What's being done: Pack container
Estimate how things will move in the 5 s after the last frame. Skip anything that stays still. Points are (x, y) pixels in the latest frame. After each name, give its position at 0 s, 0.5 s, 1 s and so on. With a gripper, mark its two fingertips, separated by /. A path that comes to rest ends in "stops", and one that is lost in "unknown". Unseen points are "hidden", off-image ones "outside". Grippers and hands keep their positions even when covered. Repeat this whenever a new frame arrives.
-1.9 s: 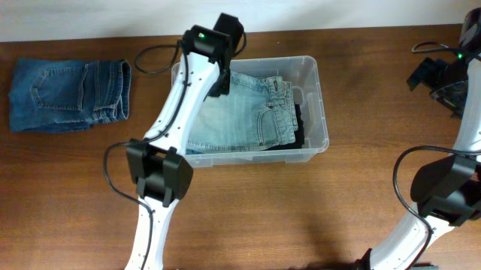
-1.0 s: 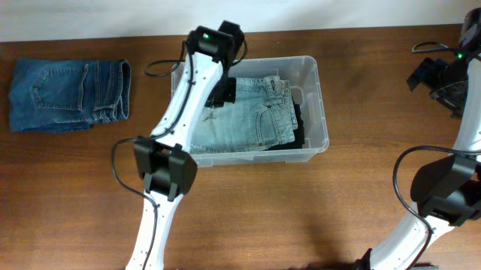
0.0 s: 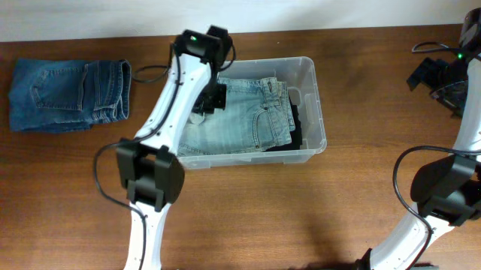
robot's left gripper: (205, 116)/(206, 116) (232, 93)/(233, 93) (255, 109)/(256, 109) (272, 93)/(275, 93) (281, 100)/(284, 101) (268, 107)/(270, 108) (280, 130)/(282, 131) (268, 138)/(271, 139) (224, 112)/(227, 112) (193, 130)/(197, 131) (194, 130)/(197, 130)

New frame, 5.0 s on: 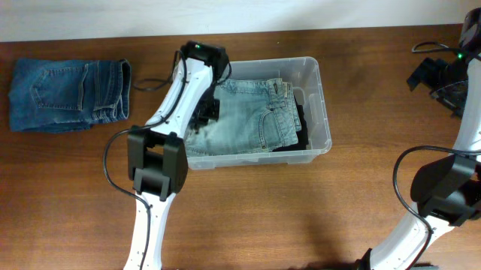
dark blue folded jeans: (70, 95) (70, 95) (70, 95) (70, 95) (70, 95) (70, 95) (70, 95) (70, 95) (75, 95) (98, 92) (109, 93)
robot's left gripper: (194, 130)/(197, 130) (202, 91)/(205, 91) (209, 84)/(210, 84) (208, 91)/(210, 91) (167, 48)/(189, 47) (6, 73)/(42, 50) (25, 81)/(25, 81) (52, 105)/(52, 105) (86, 115)/(86, 115) (143, 97)/(143, 97) (106, 81)/(134, 65)

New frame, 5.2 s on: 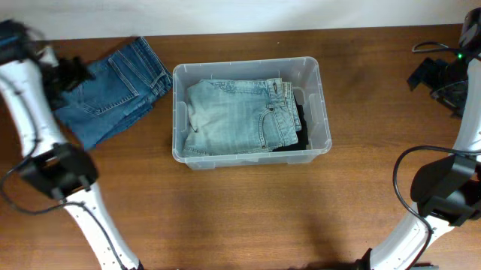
dark blue folded jeans: (113, 94) (113, 94) (113, 94) (113, 94) (110, 91) (107, 71) (148, 32) (264, 52) (272, 83) (284, 79) (290, 84)
robot's left gripper: (74, 100)/(99, 77) (58, 120)/(74, 93) (62, 131)/(76, 104) (68, 121)/(79, 98) (79, 108)/(79, 106) (64, 71)/(64, 69) outside (268, 32)/(272, 33) (272, 63)/(276, 64) (285, 59)/(289, 59) (301, 67)/(305, 68)

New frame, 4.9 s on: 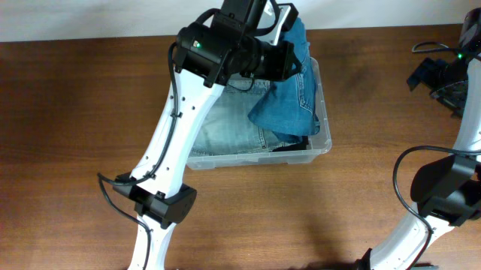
dark blue folded jeans: (289, 86) (295, 79) (292, 80) (286, 84) (280, 88) (269, 97) (256, 106) (253, 109) (252, 110) stops
robot's left gripper: (298, 67)/(302, 67) (306, 61)/(310, 61) (318, 57)/(322, 58) (308, 73)/(313, 73) (262, 62)/(265, 61) (245, 88)/(250, 87) (211, 90)/(218, 88) (189, 97)/(199, 94) (169, 90)/(175, 88) (231, 83)/(231, 83) (205, 111)/(205, 111)

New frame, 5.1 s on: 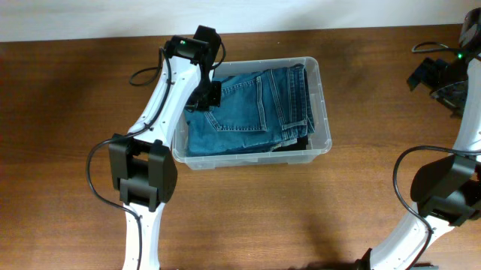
robot's left gripper: (203, 110)/(203, 110) (192, 107)/(192, 107) (198, 121)/(198, 121) (203, 106)/(203, 106) (202, 90)/(202, 90) (204, 95)/(204, 95) (202, 102)/(202, 102) (228, 128)/(228, 128) (244, 88)/(244, 88) (271, 92)/(271, 92) (277, 94)/(277, 94)

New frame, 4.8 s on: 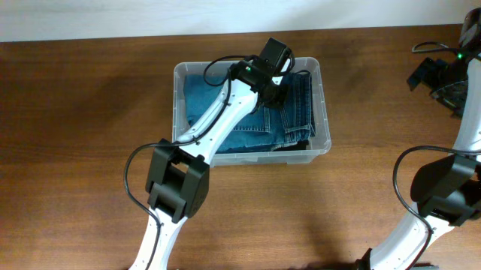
robot's left gripper: (275, 99)/(275, 99) (295, 80)/(295, 80) (295, 98)/(295, 98) (290, 95)/(290, 95) (291, 126)/(291, 126) (304, 104)/(304, 104) (288, 94)/(288, 94) (280, 80)/(282, 81) (264, 81)/(264, 81) (264, 82)/(265, 83) (185, 52)/(232, 65)

